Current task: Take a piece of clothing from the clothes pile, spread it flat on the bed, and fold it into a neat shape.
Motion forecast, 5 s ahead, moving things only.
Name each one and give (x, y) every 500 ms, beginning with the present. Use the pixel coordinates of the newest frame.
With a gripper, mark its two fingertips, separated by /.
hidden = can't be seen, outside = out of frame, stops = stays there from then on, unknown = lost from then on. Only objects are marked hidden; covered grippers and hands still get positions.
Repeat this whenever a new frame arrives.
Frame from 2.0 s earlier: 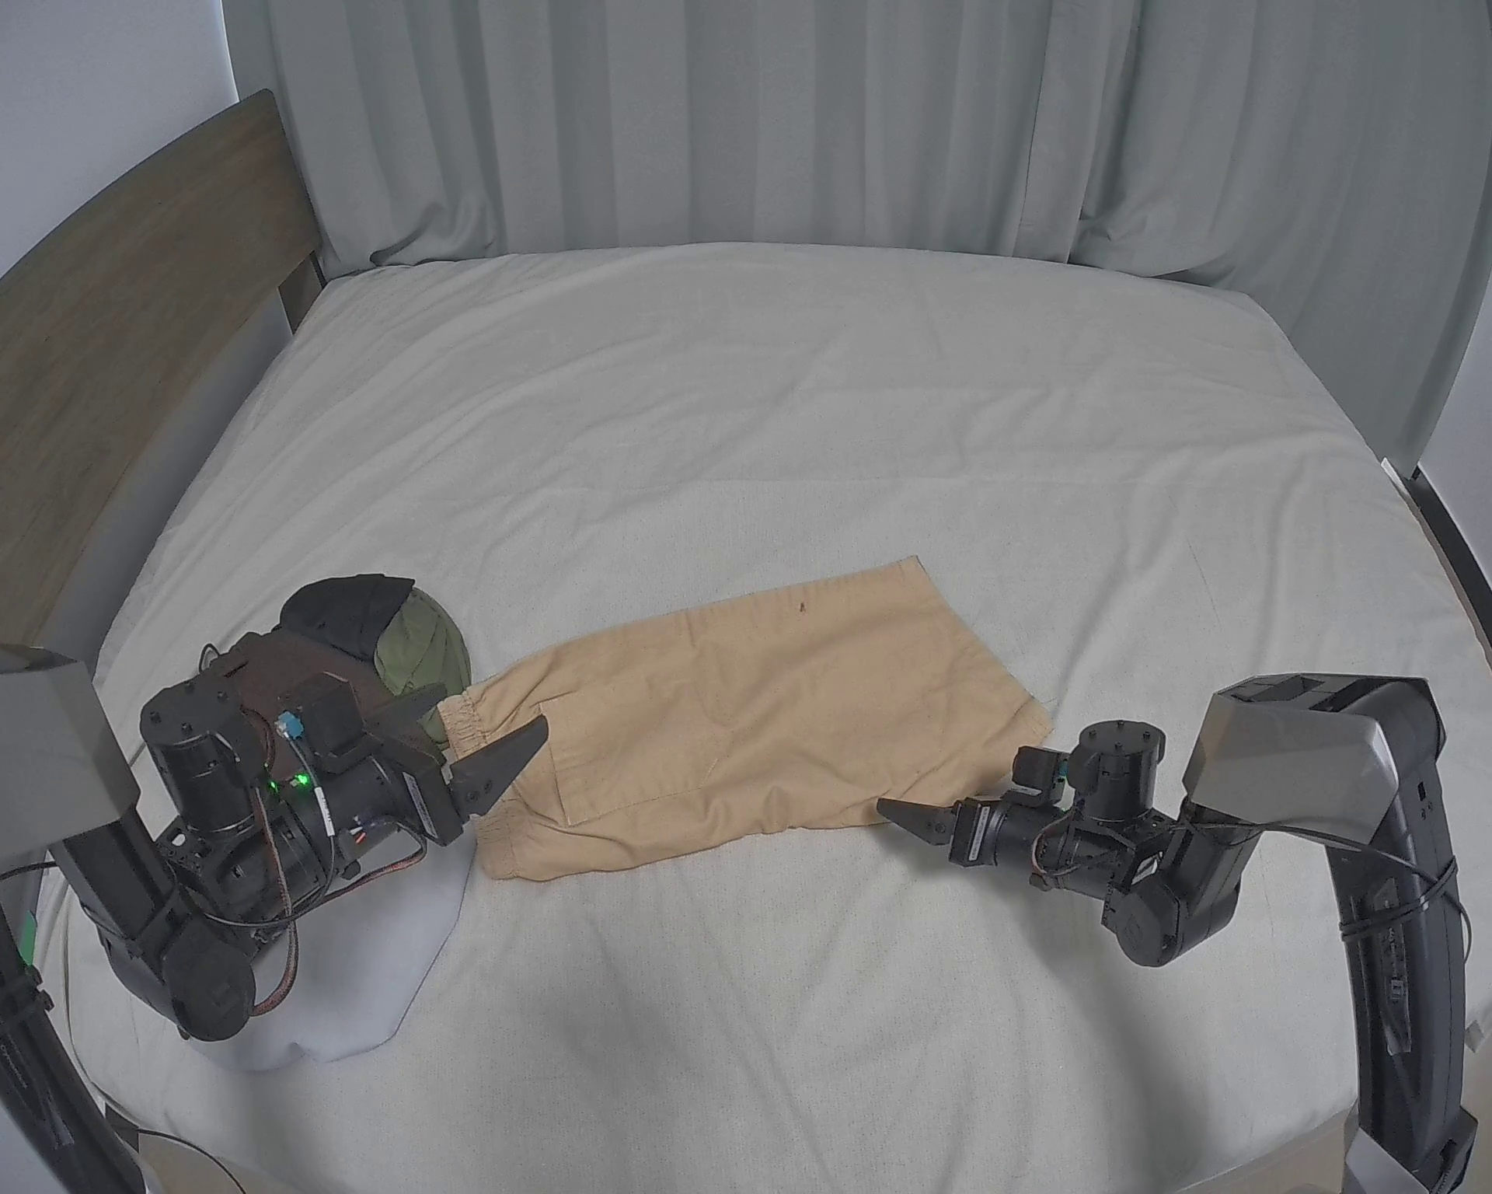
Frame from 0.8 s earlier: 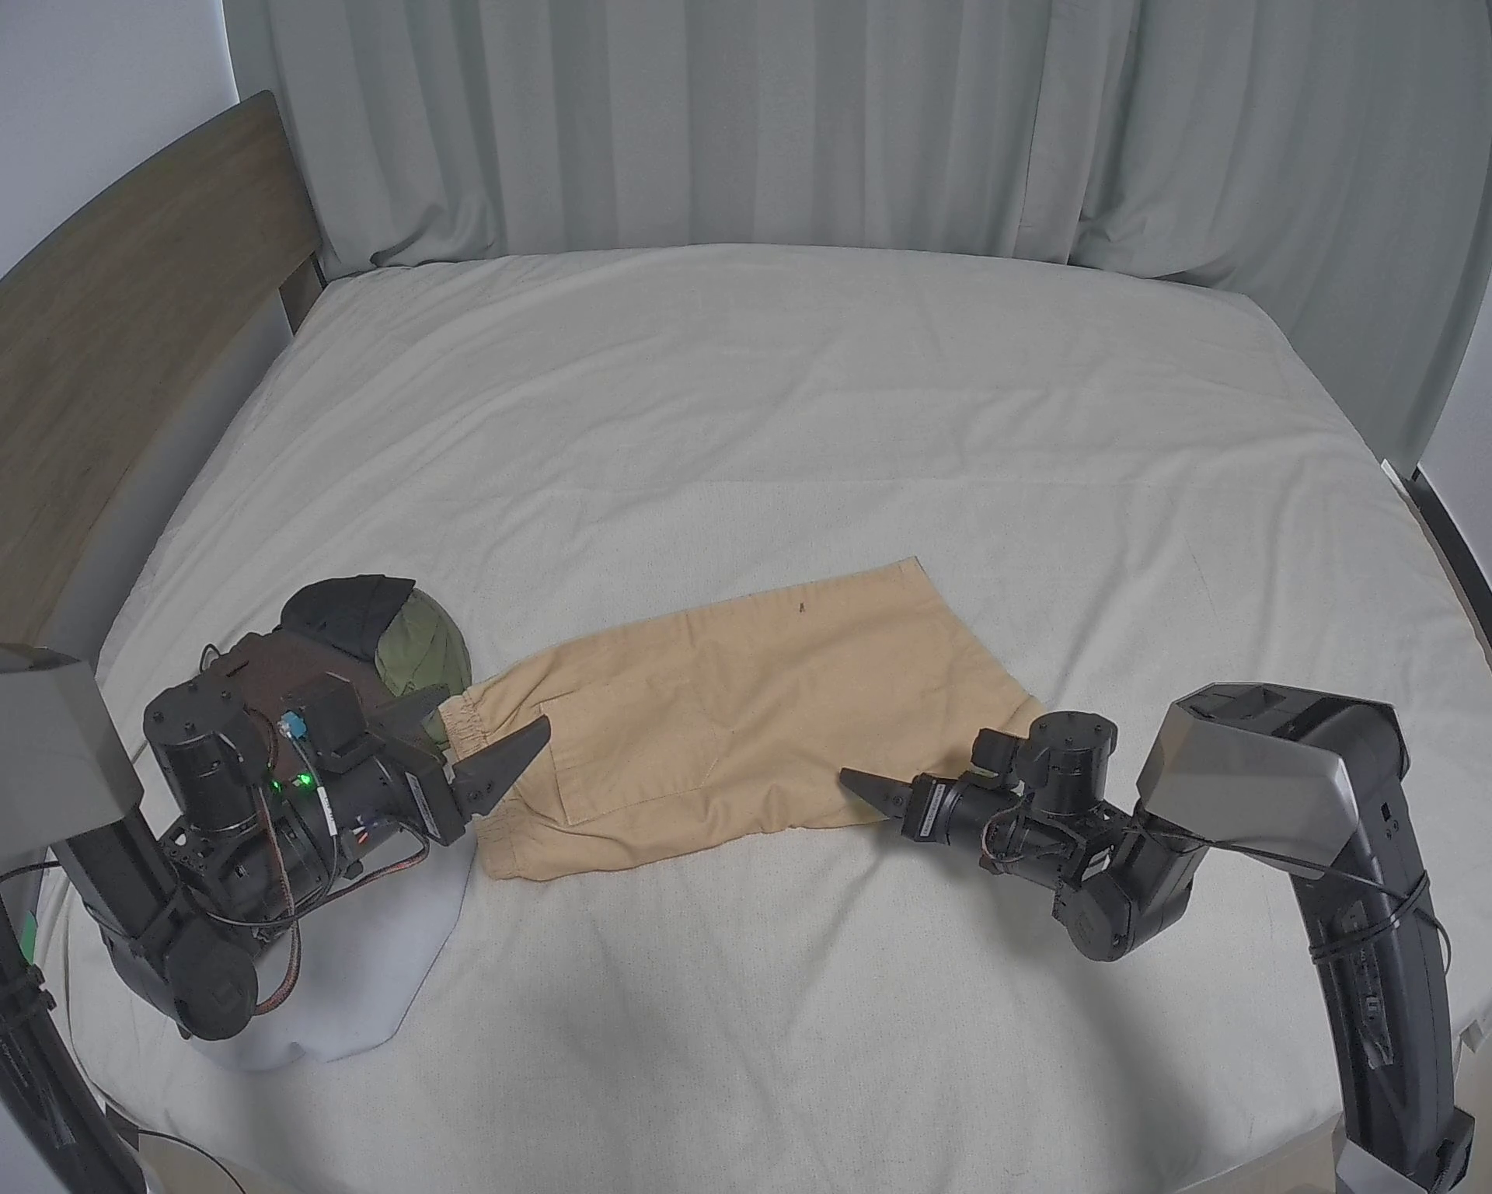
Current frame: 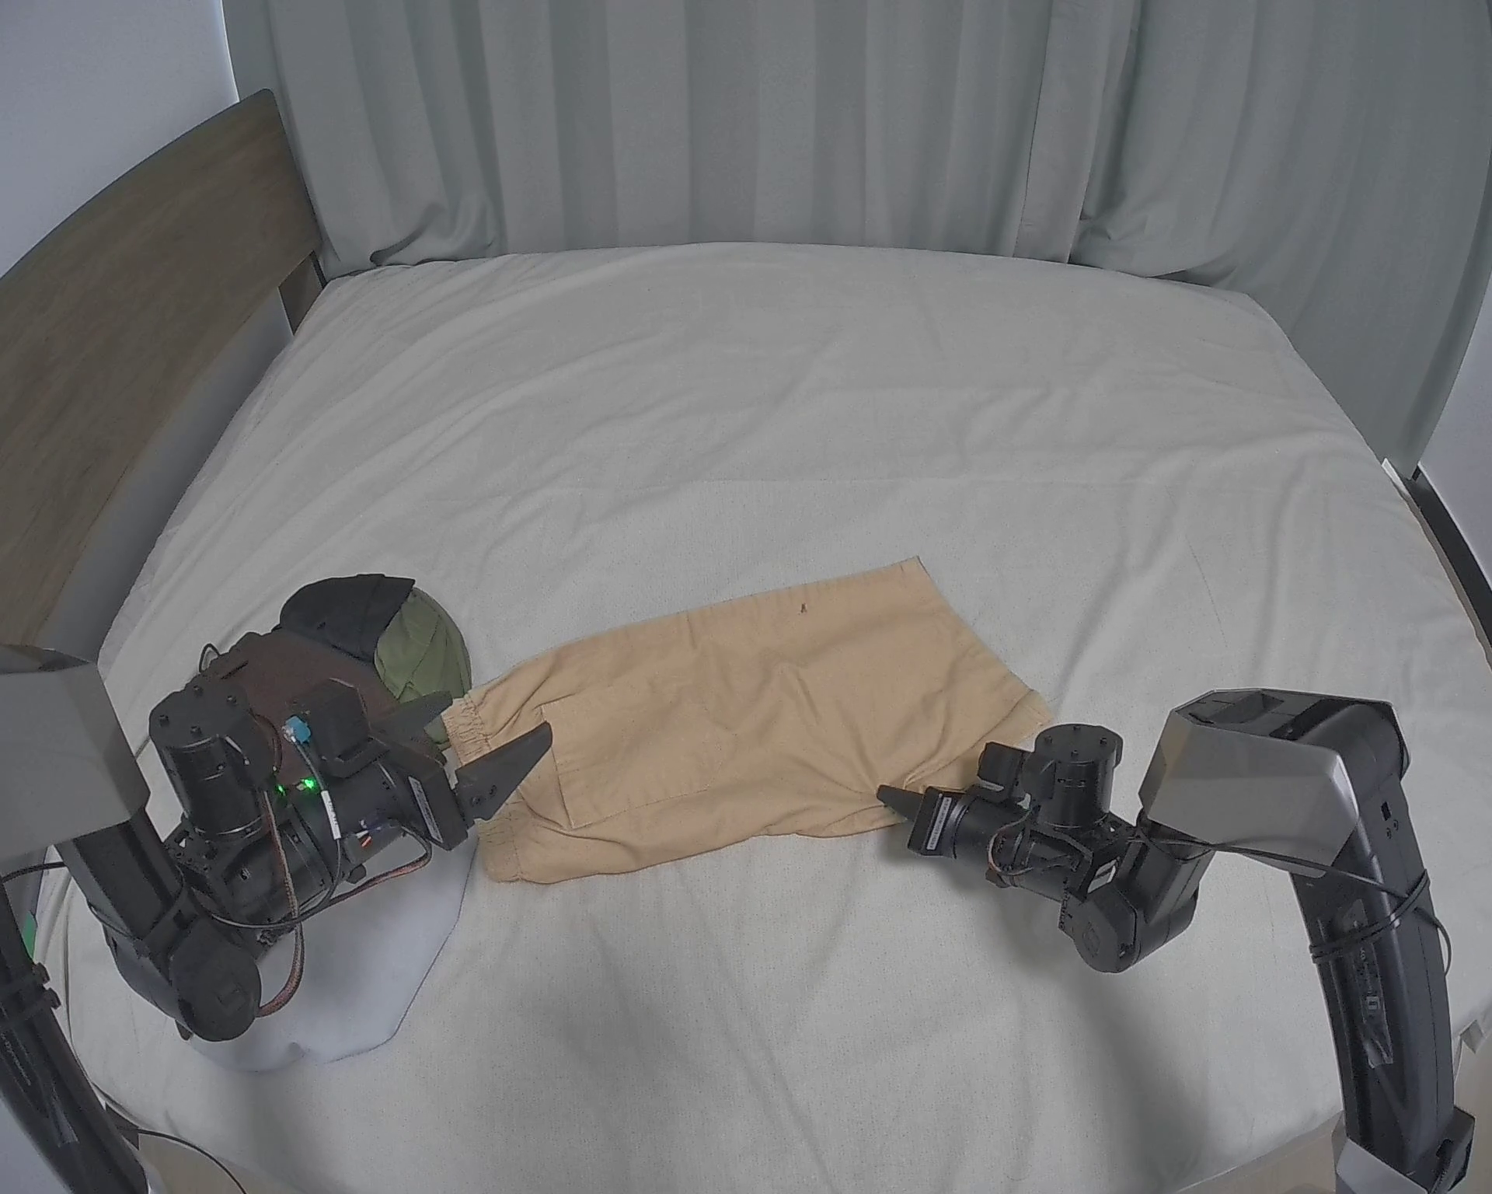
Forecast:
tan shorts: (753, 725) (769, 741) (792, 772) (808, 800) (821, 825) (835, 851) stops
robot's left gripper: (452, 702)/(547, 735) (451, 703)/(546, 736) (453, 708)/(547, 741) (454, 713)/(549, 745) (455, 715)/(549, 747) (457, 712)/(551, 744) (468, 713)/(556, 740) (469, 717)/(554, 752) (475, 713)/(562, 750) (483, 743)/(568, 774) (494, 782)/(575, 799)
robot's right gripper: (885, 787)/(890, 787) (904, 803)/(910, 804) (933, 844)/(938, 844) (969, 907)/(974, 907) (986, 950)/(991, 950) (944, 1002)/(1019, 992) (911, 1018)/(983, 990) (908, 873)/(964, 833) (962, 764)/(1009, 731) stops

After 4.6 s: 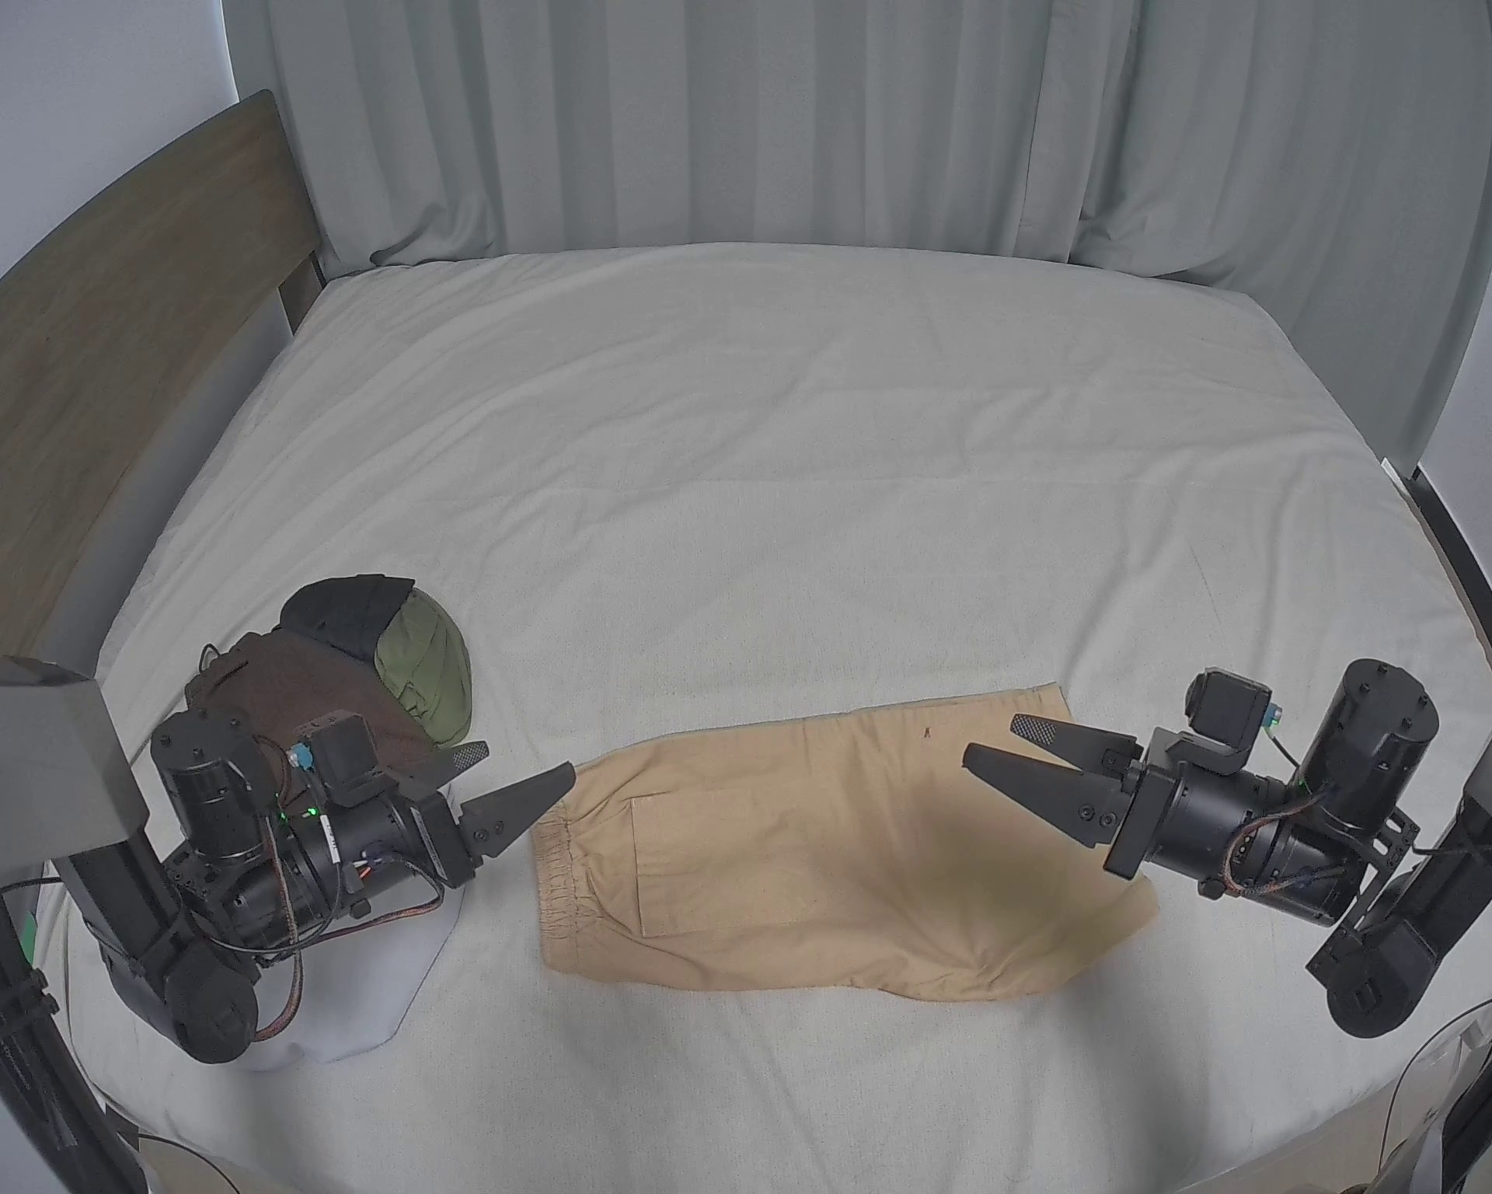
robot's left gripper: (486, 751)/(568, 776) (495, 794)/(576, 809) (501, 835)/(580, 845) (514, 868)/(588, 861) (520, 881)/(592, 864) (560, 882)/(627, 850) (557, 880)/(628, 847) (561, 880)/(633, 851) (592, 871)/(601, 868) stops
robot's right gripper: (971, 750)/(1017, 718) (965, 759)/(1012, 727) (965, 760)/(1012, 728) (958, 771)/(1006, 738) (954, 776)/(1003, 744) (954, 775)/(1003, 743) (953, 776)/(1003, 744) stops

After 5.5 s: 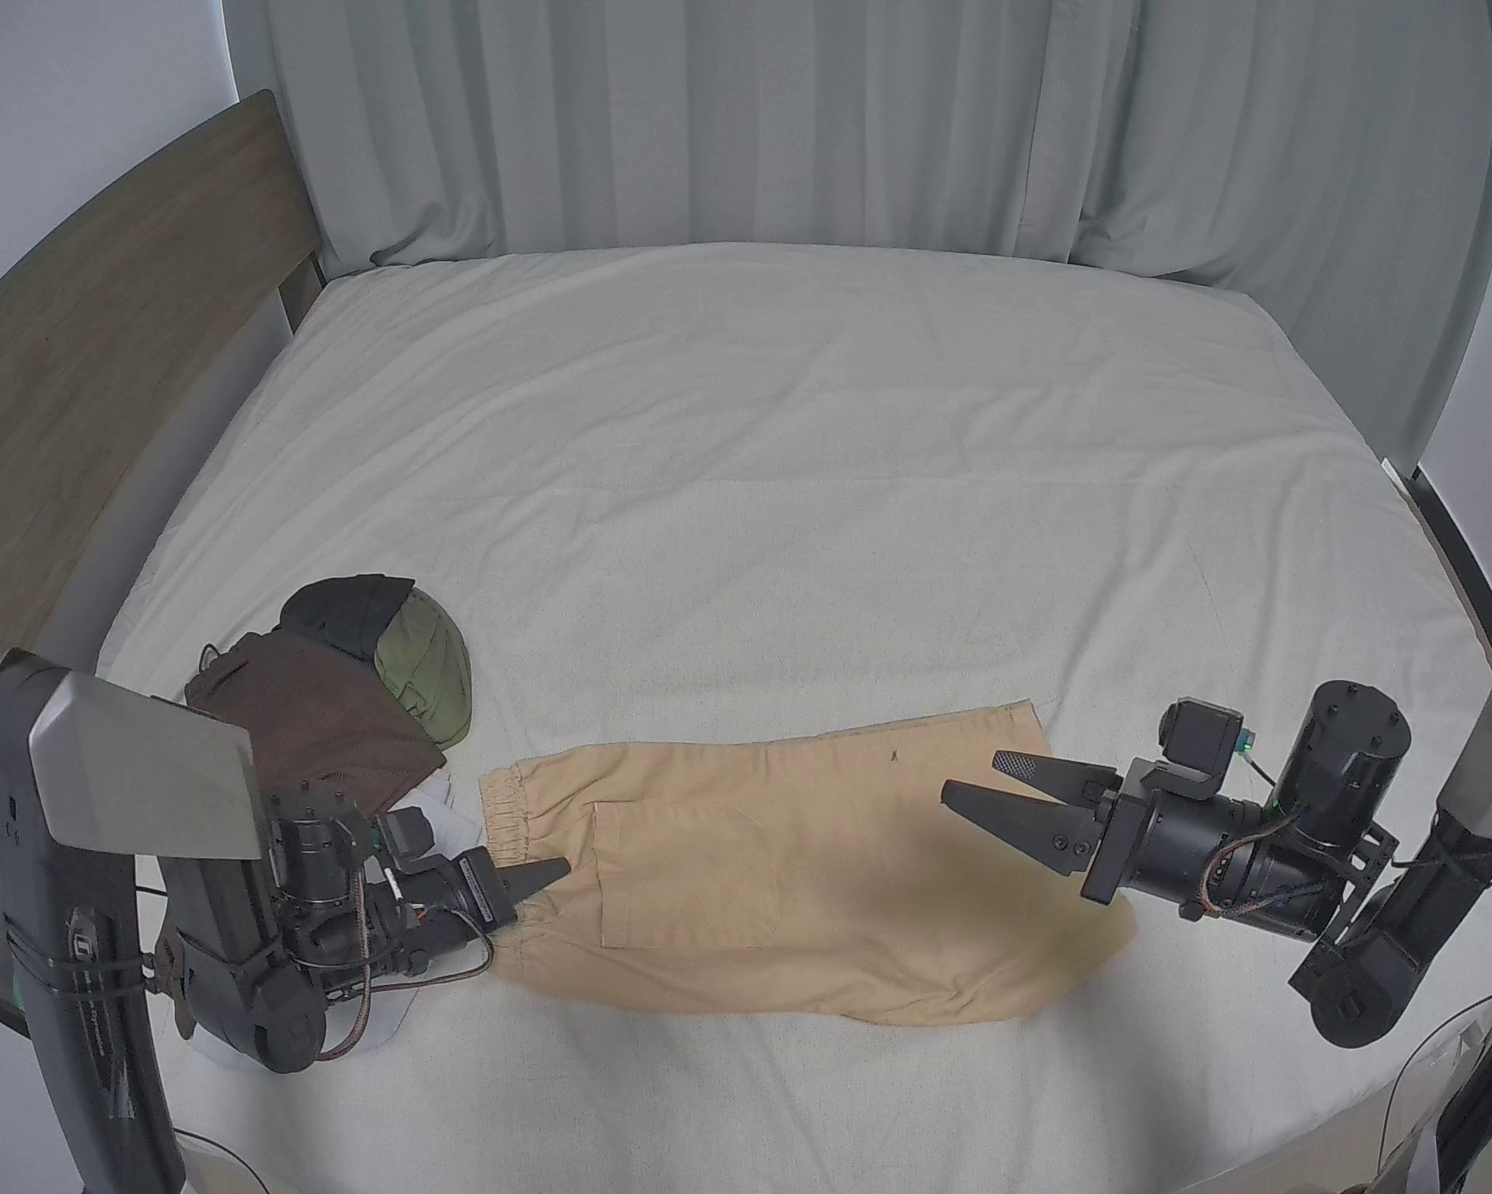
tan shorts: (809, 870) (779, 877) (764, 879) (766, 880) (776, 882) (785, 880) (797, 877) (814, 872) (833, 868) (858, 871) (879, 874)
robot's left gripper: (559, 872)/(567, 868) (522, 860)/(529, 856) (494, 844)/(501, 840) (508, 842)/(514, 838) (535, 846)/(542, 843) (559, 840)/(567, 837) (597, 813)/(604, 809) (637, 792)/(644, 787) (690, 779)/(697, 773) (747, 803)/(755, 798) (807, 804)/(814, 799)
robot's right gripper: (949, 786)/(999, 754) (949, 786)/(999, 754) (950, 784)/(1000, 753) (952, 782)/(1002, 751) (956, 777)/(1005, 746) (957, 774)/(1006, 744) (972, 756)/(1023, 726) (989, 733)/(1037, 706) (1003, 712)/(1049, 687) (1013, 690)/(1059, 668) (1038, 642)/(1079, 630)

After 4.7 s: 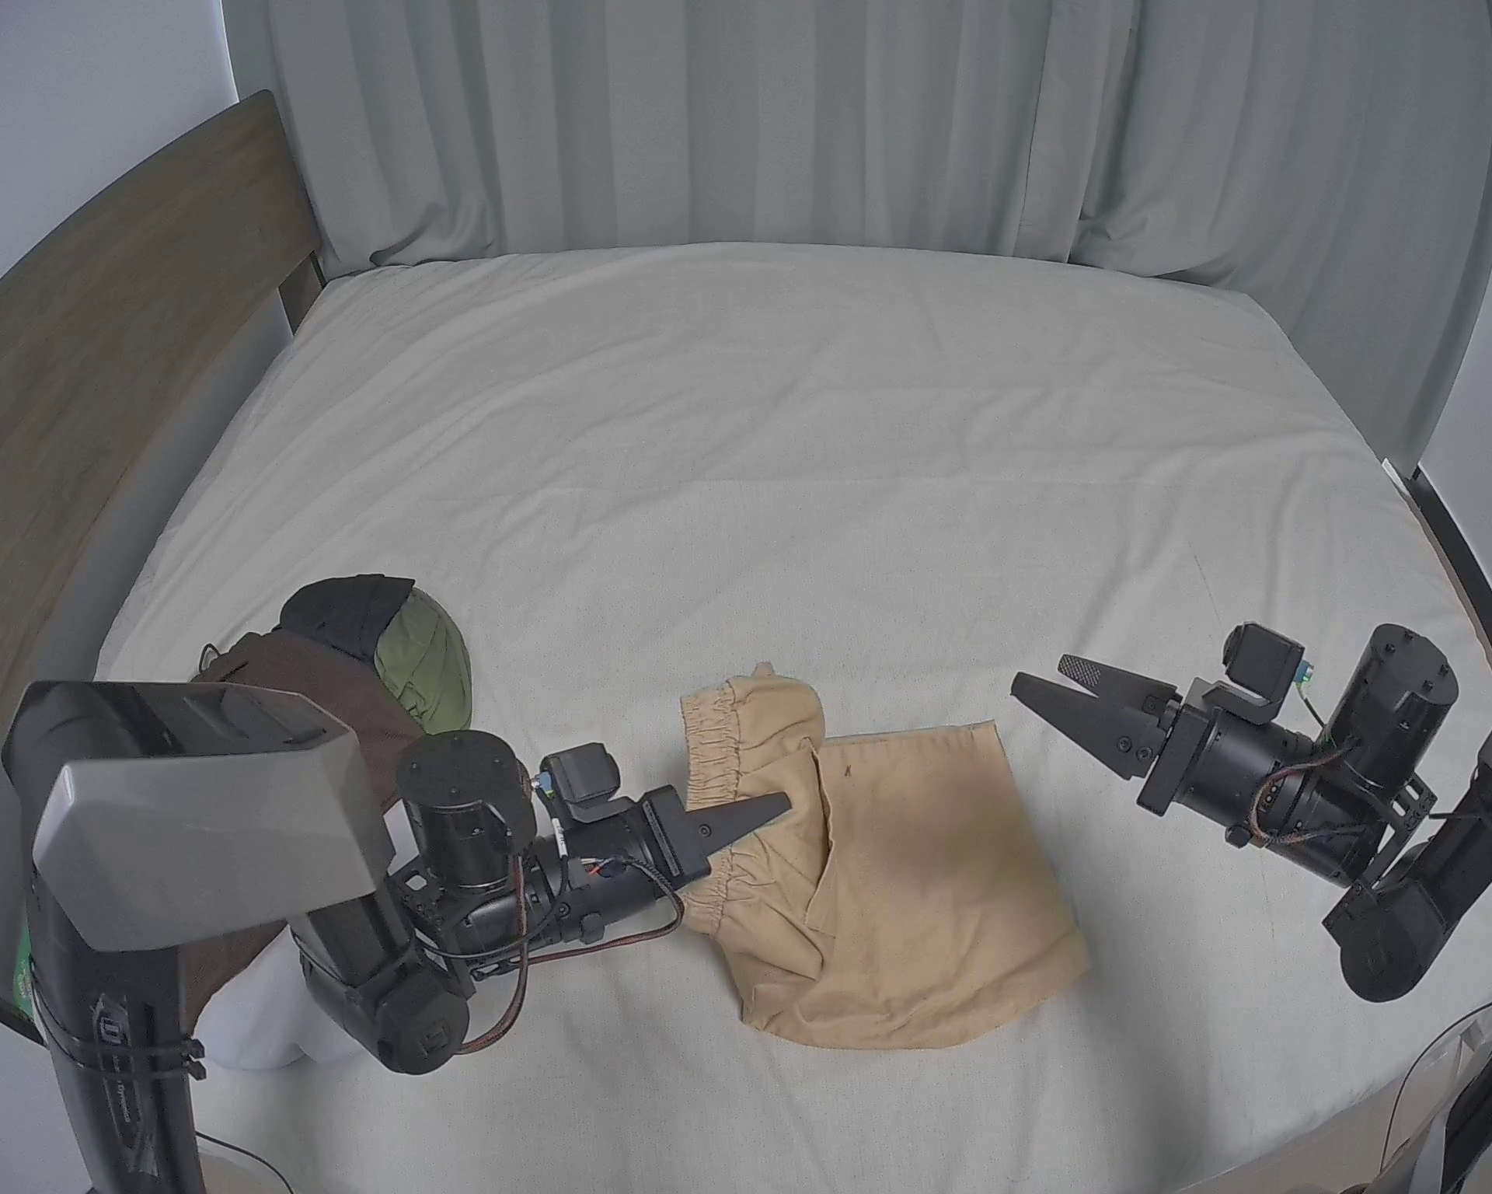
tan shorts: (870, 872) (886, 874) (891, 879) (891, 882) (900, 888) stops
robot's left gripper: (776, 809)/(783, 804) (822, 807)/(830, 801) (860, 821)/(868, 816) (870, 824)/(877, 820) (860, 837)/(920, 803) (841, 832)/(911, 805) (770, 789)/(856, 792) (634, 743)/(734, 812) (511, 740)/(602, 822) (492, 727)/(579, 813) (493, 731)/(580, 817)
robot's right gripper: (1020, 677)/(1065, 657) (1046, 624)/(1085, 614) (1051, 615)/(1089, 605) (1051, 614)/(1090, 604) (1051, 615)/(1089, 605) (1037, 646)/(1077, 635) (1002, 734)/(1051, 722) (977, 789)/(1030, 773) (950, 846)/(1007, 827) (935, 928)/(1003, 906) (945, 958)/(1013, 939)

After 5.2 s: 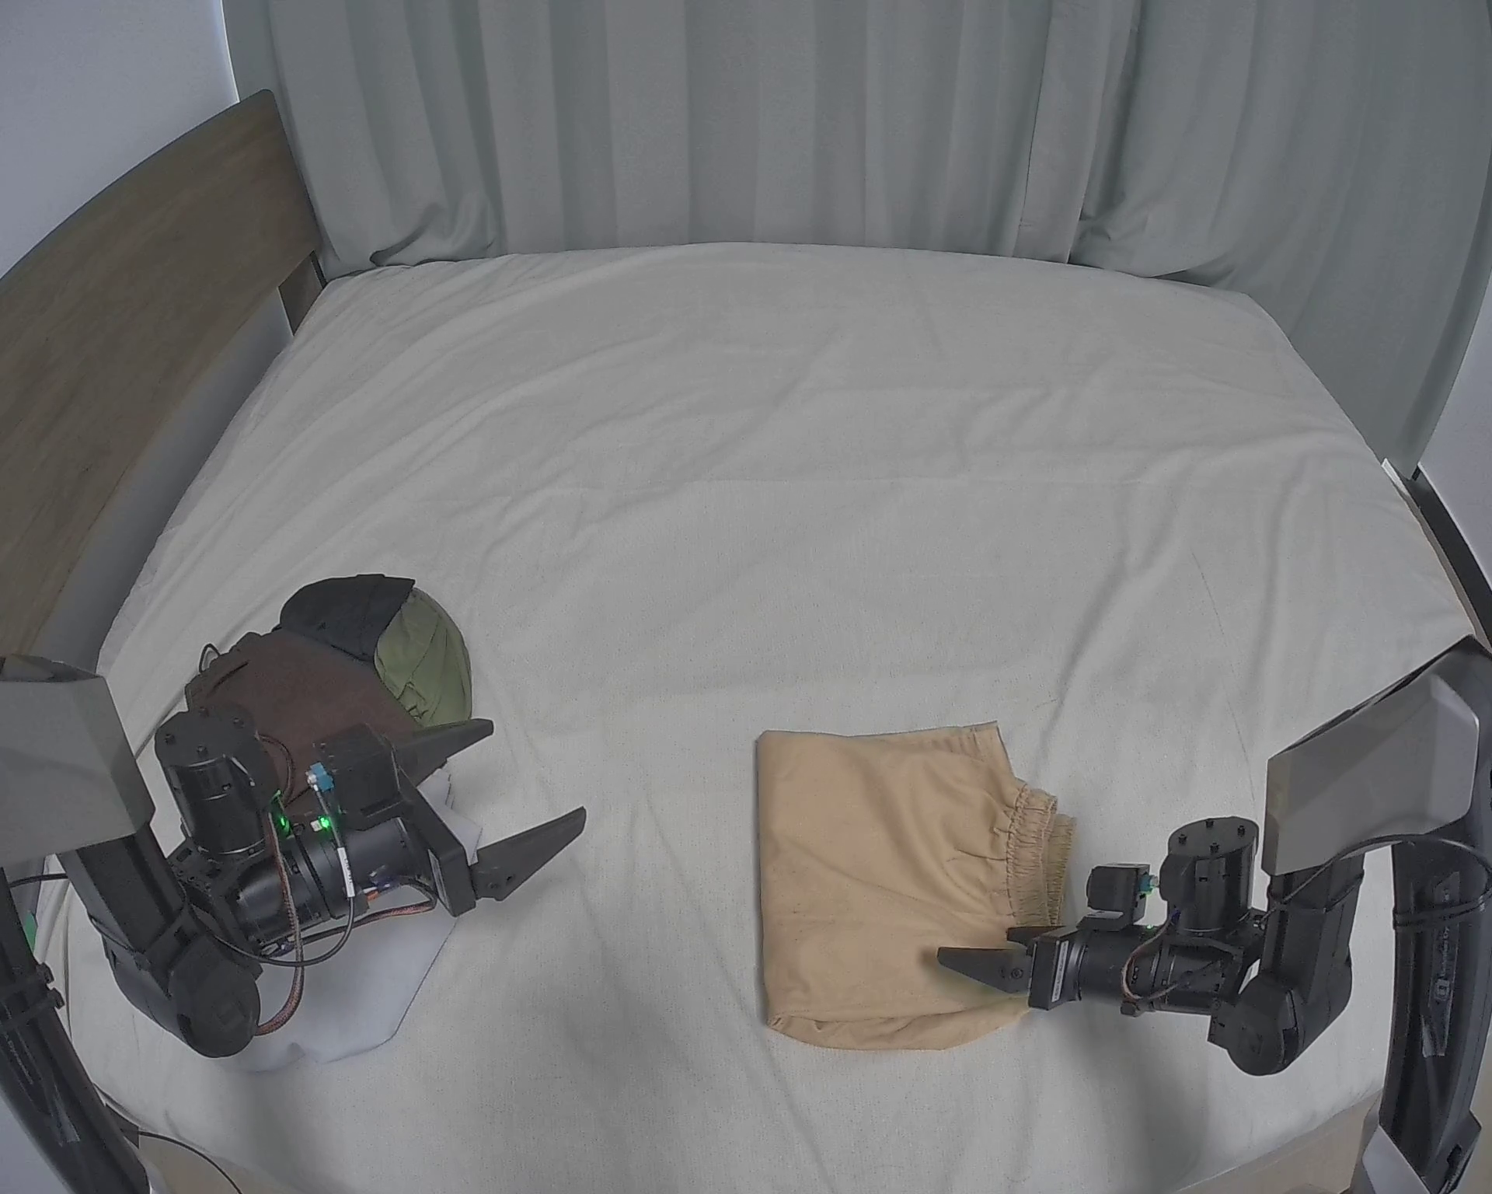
robot's right gripper: (943, 949)/(1011, 931) (951, 826)/(1019, 822) (956, 826)/(1025, 825) (968, 845)/(1034, 837) (997, 901)/(1064, 881) (1010, 943)/(1078, 923) (1013, 956)/(1081, 940) (995, 956)/(1062, 945) (968, 946)/(1034, 942) (993, 947)/(1014, 946) (995, 945)/(1008, 944)

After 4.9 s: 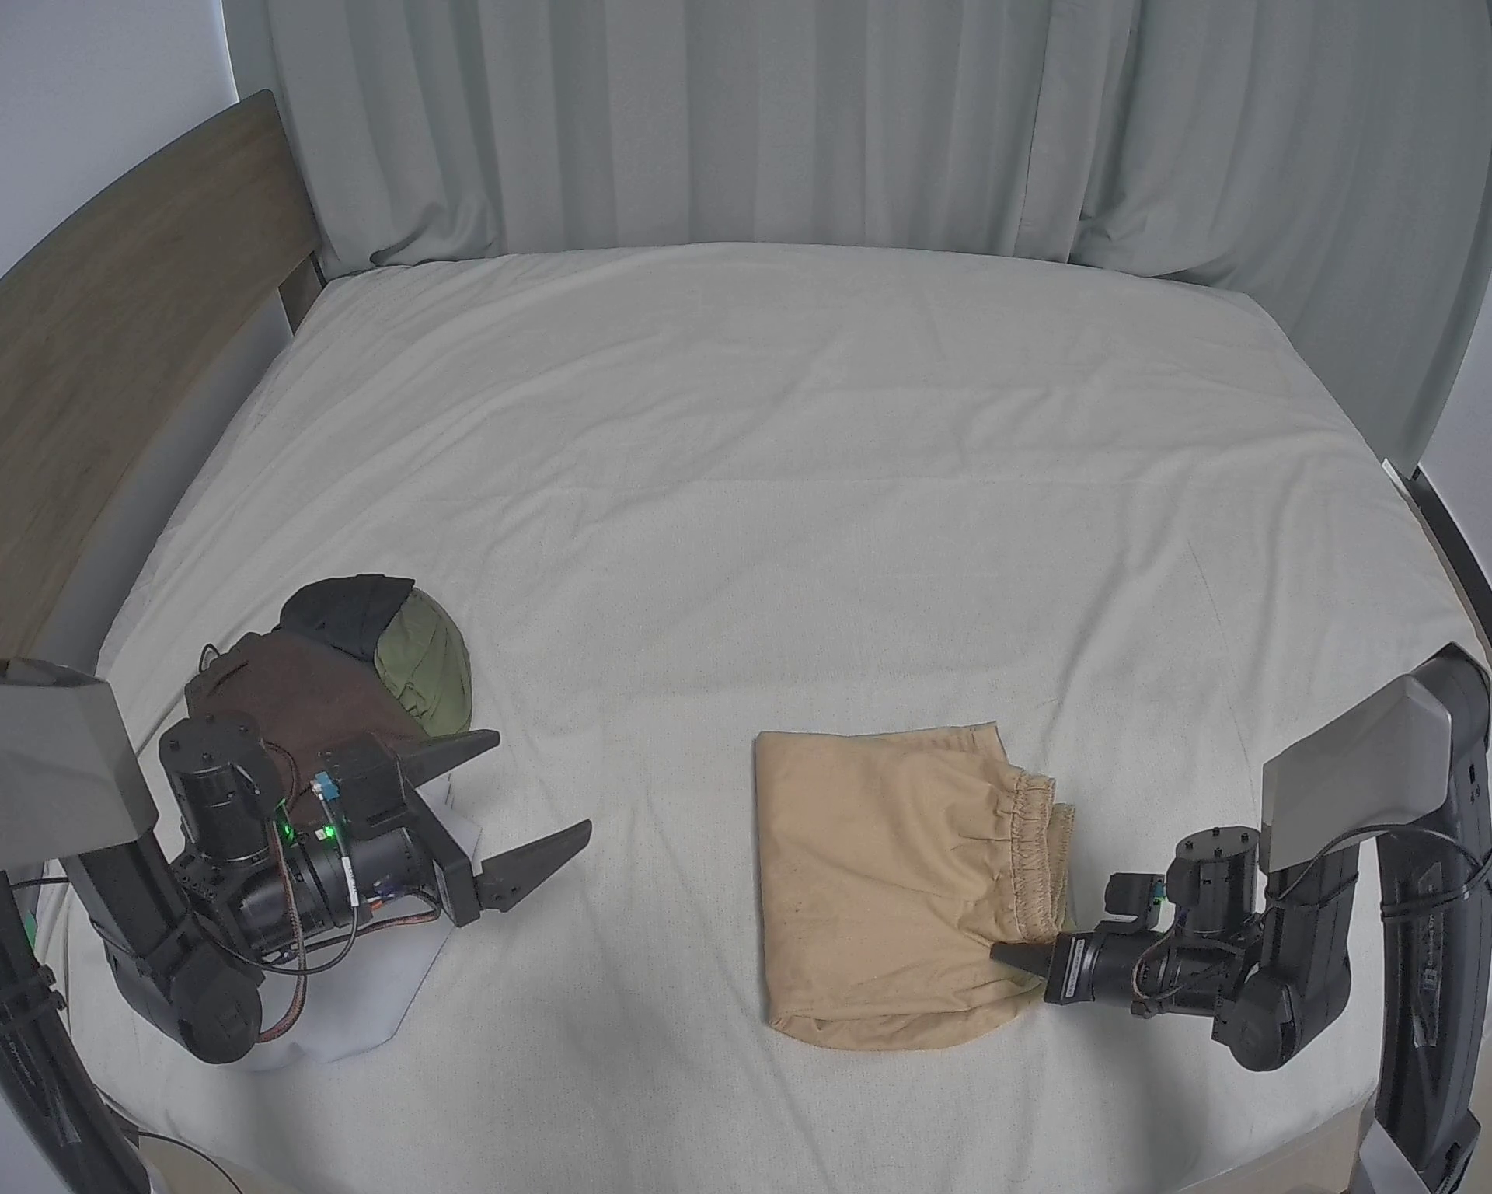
tan shorts: (907, 886) (904, 880) (900, 874) (897, 867) (896, 856) (888, 831) (869, 784) (849, 732) (830, 674) (812, 616) (797, 569)
robot's right gripper: (997, 946)/(1010, 945) (981, 918)/(994, 916) (970, 894)/(983, 890) (968, 877)/(980, 873) (968, 859)/(979, 854) (961, 819)/(973, 814) (933, 737)/(943, 733) (912, 670)/(920, 668) (901, 582)/(910, 583) (873, 500)/(882, 504) (846, 486)/(855, 491)

